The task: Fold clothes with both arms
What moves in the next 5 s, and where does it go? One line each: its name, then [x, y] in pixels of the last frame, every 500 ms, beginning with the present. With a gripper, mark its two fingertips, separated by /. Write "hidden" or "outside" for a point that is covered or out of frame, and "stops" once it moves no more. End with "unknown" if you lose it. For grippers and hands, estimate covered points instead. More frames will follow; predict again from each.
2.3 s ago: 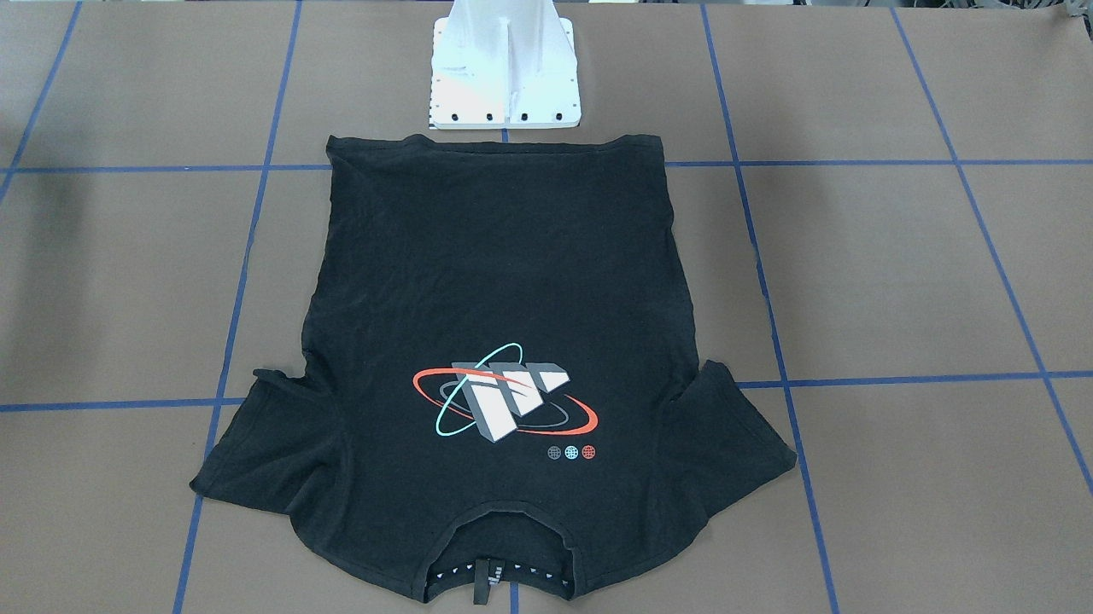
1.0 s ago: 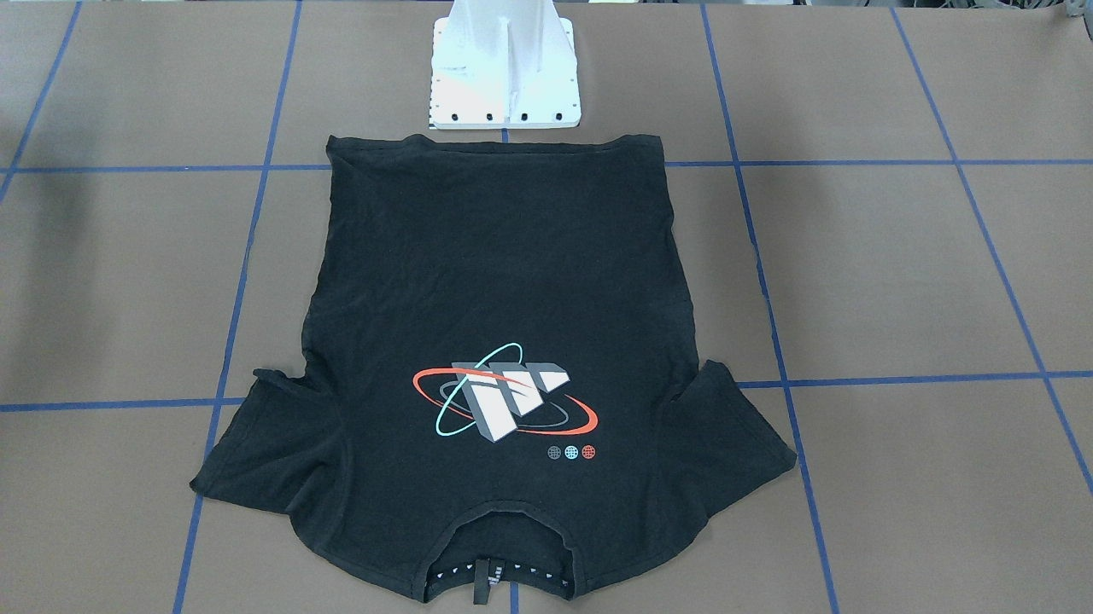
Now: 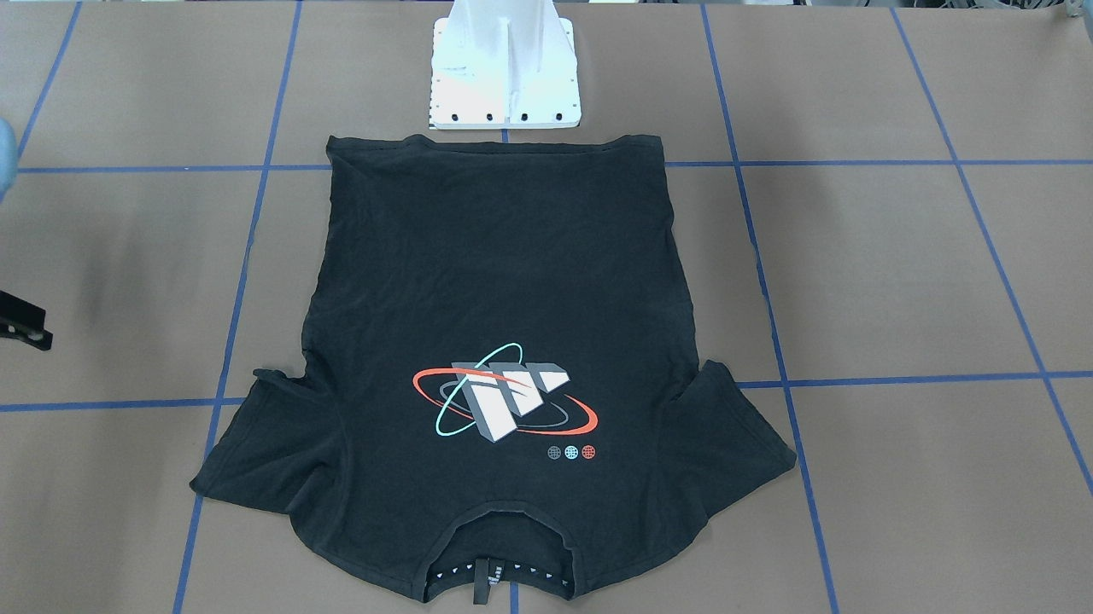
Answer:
robot's right gripper: [49, 343]/outside [118, 442]/[47, 449] [174, 463]/[109, 468] [202, 478]/[144, 483] [209, 484]/[168, 488] [208, 483]/[179, 486] [199, 488]/[199, 488] [189, 443]/[189, 443] [184, 412]/[184, 412] [259, 414]/[259, 414] [364, 407]/[364, 407]

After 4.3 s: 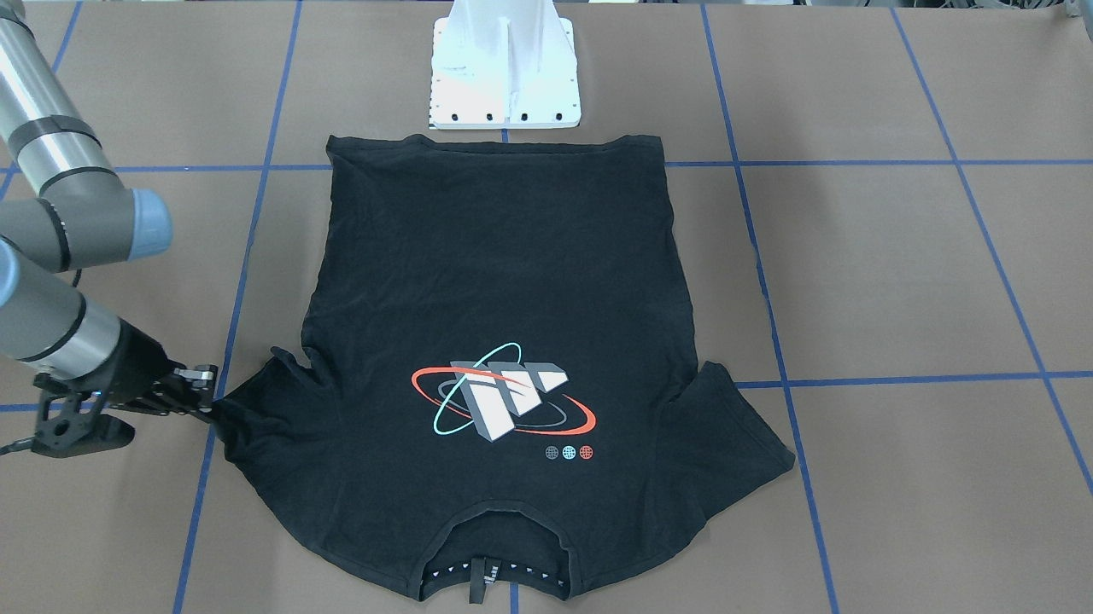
robot's left gripper: outside outside outside outside outside/[1045, 252] [1020, 341]/[950, 321] [902, 410]/[843, 389] [857, 439]/[798, 419] [839, 457]/[790, 441] [816, 460]/[787, 451] [806, 462]/[780, 453]
robot's right gripper: [219, 415]/[219, 415] [338, 407]/[338, 407] [393, 418]/[393, 418] [406, 430]/[406, 430] [417, 438]/[404, 438] [435, 398]/[379, 399] [384, 321]/[327, 328] [363, 300]/[306, 308] [356, 301]/[300, 308] stops

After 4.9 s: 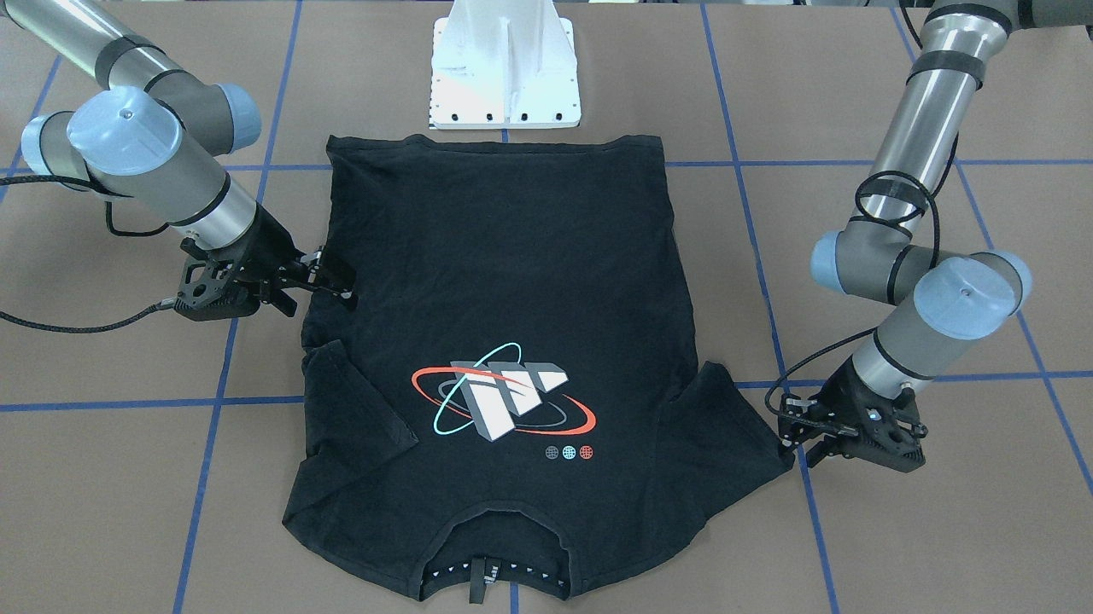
robot's left gripper: [806, 462]/[780, 453] [803, 465]/[779, 457] [800, 467]/[778, 460] [789, 462]/[789, 462] [756, 422]/[756, 422] [683, 397]/[683, 397] [646, 429]/[646, 429] [636, 458]/[636, 458] [632, 452]/[623, 452] [657, 396]/[606, 389] [672, 362]/[619, 351]
robot's right gripper: [353, 306]/[297, 312] [356, 307]/[300, 313] [357, 307]/[301, 313] [358, 307]/[303, 313] [360, 306]/[304, 312] [360, 306]/[304, 312] [359, 307]/[303, 312] [361, 308]/[305, 314] [361, 312]/[305, 317] [380, 303]/[330, 298] [382, 226]/[339, 213]

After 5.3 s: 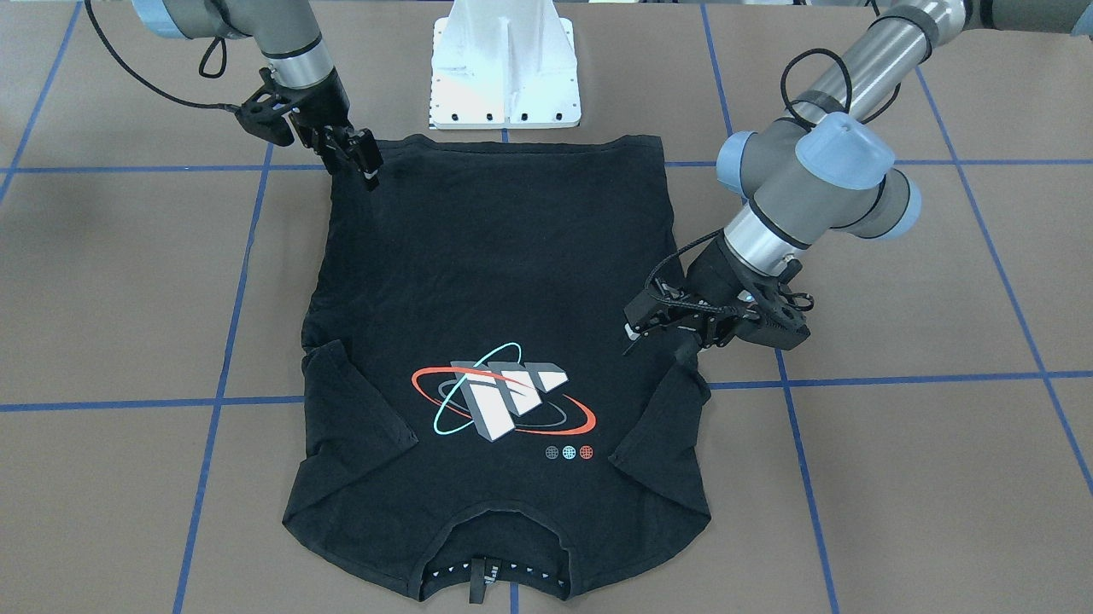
robot's left gripper: [675, 362]/[624, 352] [678, 365]/[627, 356] [679, 366]/[628, 358] [679, 367]/[627, 359] [679, 367]/[627, 359] [679, 368]/[628, 361] [680, 368]/[628, 361] [682, 351]/[633, 346] [685, 253]/[644, 248] [671, 183]/[636, 184] [657, 153]/[624, 161]
robot's right gripper: [373, 190]/[338, 175] [356, 161]/[326, 148] [355, 155]/[326, 140] [353, 153]/[324, 139] [351, 152]/[323, 137] [347, 151]/[324, 139] [336, 147]/[334, 145] [334, 132]/[333, 132] [331, 117]/[331, 117] stops

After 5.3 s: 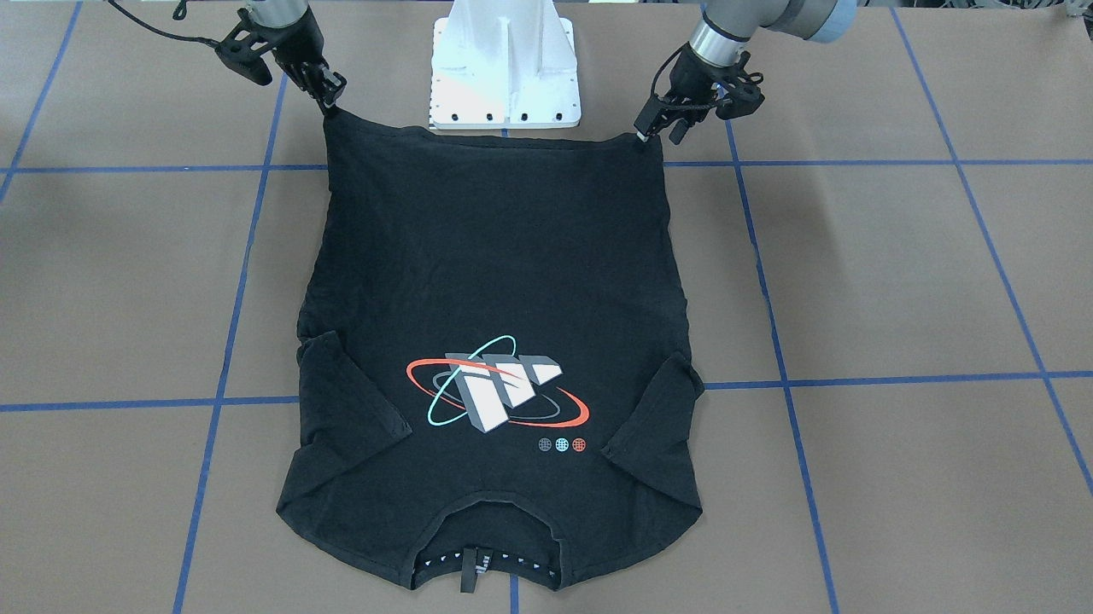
black printed T-shirt: [494, 356] [494, 356] [494, 356] [494, 356] [494, 356] [494, 355] [496, 342] [497, 347] [497, 361] [497, 375] [499, 392]
robot's left gripper: [669, 145]/[636, 153] [664, 136]/[635, 145] [661, 135]/[634, 144] [660, 137]/[636, 145] [653, 141]/[642, 146] [644, 133]/[644, 133] [650, 107]/[650, 107] [653, 86]/[653, 86] [657, 100]/[657, 100] [688, 175]/[687, 176] [717, 277]/[717, 277]
robot's right gripper: [333, 116]/[332, 116] [333, 116]/[333, 116] [334, 115]/[333, 115] [334, 116]/[333, 115] [334, 115]/[333, 115] [335, 114]/[334, 114] [333, 104]/[332, 104] [324, 97]/[323, 97] [304, 121]/[304, 120] [294, 185]/[294, 184] [271, 258]/[270, 257]

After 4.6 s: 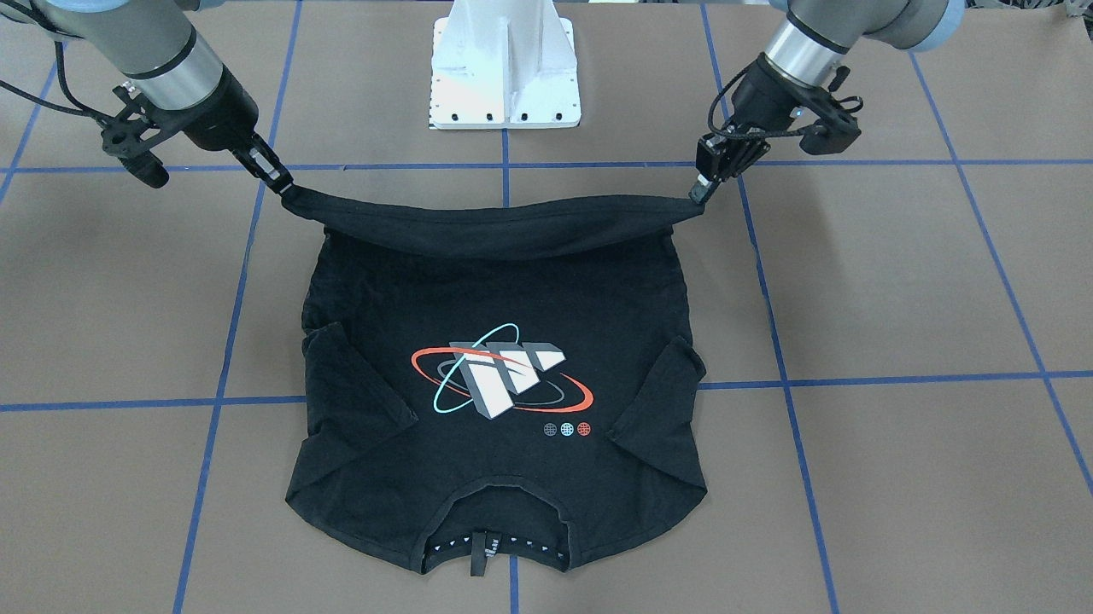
black printed T-shirt: [497, 379] [499, 396] [501, 413] [503, 421] stops
robot's left gripper: [694, 200]/[694, 200] [722, 300]/[722, 300] [744, 380]/[743, 380] [745, 424]/[744, 424] [746, 462]/[745, 462] [748, 474]/[748, 475] [751, 475]/[744, 481] [749, 467]/[736, 476] [753, 450]/[739, 459] stops
robot's right gripper: [293, 197]/[292, 197] [268, 279]/[268, 278] [269, 361]/[269, 361] [272, 424]/[271, 423] [278, 462]/[277, 461] [283, 469]/[282, 468] [296, 479]/[283, 464] [329, 433]/[303, 409] [340, 344]/[312, 322] [353, 313]/[324, 293] [351, 310]/[324, 290]

